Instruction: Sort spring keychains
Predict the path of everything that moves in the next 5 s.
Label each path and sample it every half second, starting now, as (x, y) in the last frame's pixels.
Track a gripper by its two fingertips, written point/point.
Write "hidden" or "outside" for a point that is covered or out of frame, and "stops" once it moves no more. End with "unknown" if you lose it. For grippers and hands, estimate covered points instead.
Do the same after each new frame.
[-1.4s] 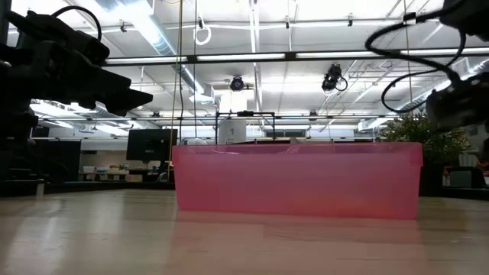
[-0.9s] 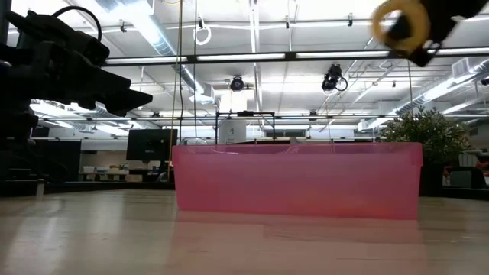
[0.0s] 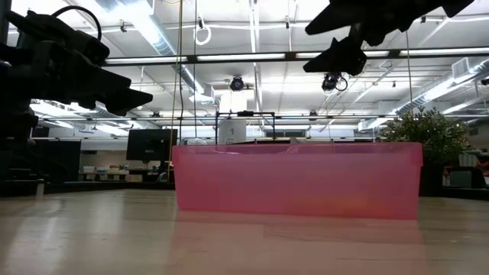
left gripper: (131, 81)/(153, 97) (131, 81)/(153, 97) (131, 81)/(153, 97) (131, 81)/(153, 97) (131, 81)/(153, 97) (131, 81)/(153, 97) (131, 81)/(153, 97) (131, 81)/(153, 97) (131, 81)/(153, 97) (139, 89)/(152, 97) (147, 97)/(152, 97)
right gripper: (306, 31)/(303, 68) (321, 24)/(317, 63) (370, 23)/(357, 57) (405, 53)/(388, 79) (409, 83)/(393, 101) stops

